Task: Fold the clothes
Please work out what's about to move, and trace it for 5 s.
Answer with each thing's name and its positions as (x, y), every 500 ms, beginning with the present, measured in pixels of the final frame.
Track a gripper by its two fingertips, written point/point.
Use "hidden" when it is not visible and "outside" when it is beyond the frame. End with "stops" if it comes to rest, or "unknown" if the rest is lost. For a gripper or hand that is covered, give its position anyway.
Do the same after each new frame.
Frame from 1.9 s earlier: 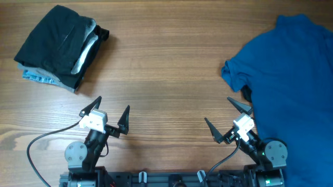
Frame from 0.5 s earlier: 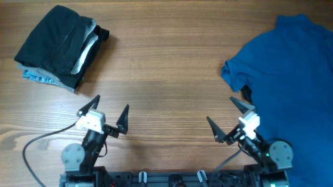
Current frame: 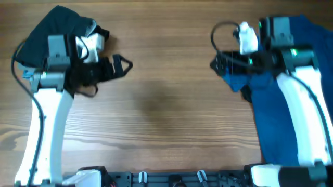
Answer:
blue t-shirt: (294, 99) (294, 99) (291, 99) (281, 100) (240, 104) (202, 105) (180, 98) (183, 98) stops
black garment: (294, 112) (294, 112) (293, 112) (292, 111) (292, 110) (291, 109) (294, 110) (304, 114) (310, 127) stops
robot's left gripper: (111, 73)/(131, 67) (113, 57)/(133, 52) (113, 56)/(133, 52) (108, 42)/(129, 40) (128, 54)/(150, 53) (149, 71)/(149, 71) (104, 63)/(105, 62) (127, 71)/(134, 69) (139, 70)/(148, 68) (141, 68)/(152, 67) (143, 65)/(154, 64)
robot's right gripper: (212, 65)/(236, 64) (238, 43)/(252, 51) (249, 44)/(249, 44) (169, 51)/(170, 51) (208, 49)/(229, 50) (224, 48)/(244, 54) (254, 58)/(257, 60) (297, 81)/(297, 81) (323, 70)/(328, 78) (291, 125)/(291, 125) outside

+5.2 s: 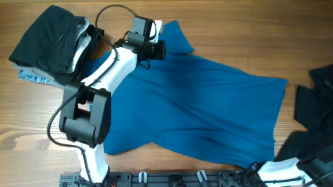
blue t-shirt: (185, 98) (172, 86) (169, 82) (176, 79) (193, 75) (197, 74) stops
robot's left gripper: (161, 50)/(166, 51) (137, 39)/(140, 38) (131, 34)/(136, 31) (115, 43)/(137, 38) (112, 69)/(118, 67) (117, 71)/(118, 71) (104, 84)/(120, 77) (104, 94)/(119, 88) (104, 92)/(119, 86) (107, 93)/(120, 88) (127, 130)/(142, 123)
robot's right gripper: (326, 73)/(330, 81) (260, 63)/(270, 69) (235, 63)/(246, 68) (283, 42)/(290, 48) (277, 51)/(286, 58) (237, 70)/(245, 76) (265, 78)/(275, 88) (264, 85)/(276, 96) (264, 83)/(276, 95) (264, 83)/(276, 95) (263, 86)/(275, 98)

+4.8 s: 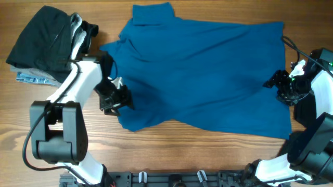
blue t-shirt: (197, 74) (197, 74) (199, 70) (198, 70) (198, 70) (196, 73) (195, 73) (194, 73) (193, 73) (190, 74) (187, 76)
robot's left gripper: (122, 116)/(135, 110) (135, 131)/(135, 131) (131, 95)/(142, 92) (147, 111)/(147, 111) (142, 106)/(156, 106) (148, 125)/(148, 125) (143, 89)/(143, 89) (134, 52)/(134, 52) (109, 82)/(121, 78) (112, 122)/(112, 122) (104, 126)/(114, 122)
robot's right gripper: (264, 85)/(276, 97) (263, 86)/(276, 97) (263, 86)/(276, 97) (263, 85)/(276, 97) (263, 85)/(276, 97) (263, 85)/(276, 97) (263, 86)/(276, 98) (257, 76)/(270, 84) (249, 78)/(262, 87) (248, 79)/(262, 88) (271, 89)/(280, 97)

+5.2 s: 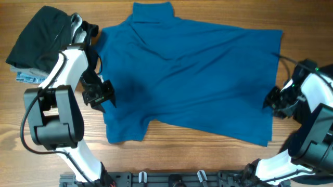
robot's left gripper: (107, 112)/(116, 108) (108, 96)/(117, 91) (101, 86)/(113, 81) (104, 87)/(113, 85) (104, 87)/(113, 84) (106, 80)/(116, 76) (105, 82)/(105, 82) (100, 80)/(100, 80) (100, 80)/(100, 80) (100, 80)/(100, 80) (93, 63)/(93, 63)
robot's right gripper: (263, 108)/(271, 114) (277, 107)/(285, 118) (277, 103)/(290, 119) (277, 103)/(290, 119) (280, 107)/(294, 123) (280, 107)/(294, 123) (277, 109)/(292, 125) (266, 106)/(279, 119) (269, 104)/(282, 116) (272, 110)/(273, 111) (285, 91)/(285, 91)

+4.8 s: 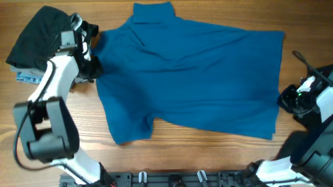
blue t-shirt: (186, 75) (185, 58) (184, 53) (185, 53) (180, 79) (180, 66) (174, 82) (192, 76) (199, 74) stops
robot's left gripper: (97, 74)/(97, 74) (90, 49)/(90, 49) (91, 42)/(91, 42) (89, 42)/(89, 42) (35, 43)/(35, 43) (26, 23)/(26, 23) (12, 12)/(12, 12) (109, 13)/(113, 12) (101, 55)/(124, 49) (119, 96)/(132, 94) (114, 120)/(114, 120)
robot's right gripper: (278, 102)/(278, 102) (289, 71)/(289, 71) (293, 64)/(293, 64) (297, 61)/(297, 61) (332, 58)/(332, 58) outside outside (310, 46)/(311, 47) (303, 54)/(317, 71) (295, 60)/(309, 76) (293, 63)/(308, 78)

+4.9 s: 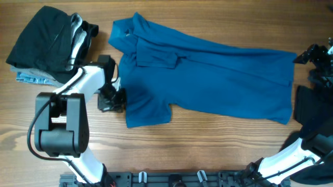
blue t-shirt: (199, 74) (199, 74) (194, 81) (188, 92) stops
robot's left gripper: (121, 113)/(121, 113) (119, 105)/(132, 100) (124, 120)/(124, 120) (114, 126)/(122, 122) (108, 110)/(117, 105) (130, 68)/(130, 68) (130, 71)/(131, 70) (128, 73)/(134, 72) (128, 73)/(134, 72) (135, 47)/(135, 47) (148, 48)/(151, 48)
robot's right gripper: (294, 61)/(309, 77) (280, 78)/(294, 94) (281, 77)/(295, 94) (271, 109)/(285, 123) (280, 106)/(292, 121) (254, 62)/(254, 62) (190, 67)/(190, 67) (213, 56)/(219, 58) (220, 57)/(221, 57) (226, 63)/(228, 64) (223, 67)/(225, 68)

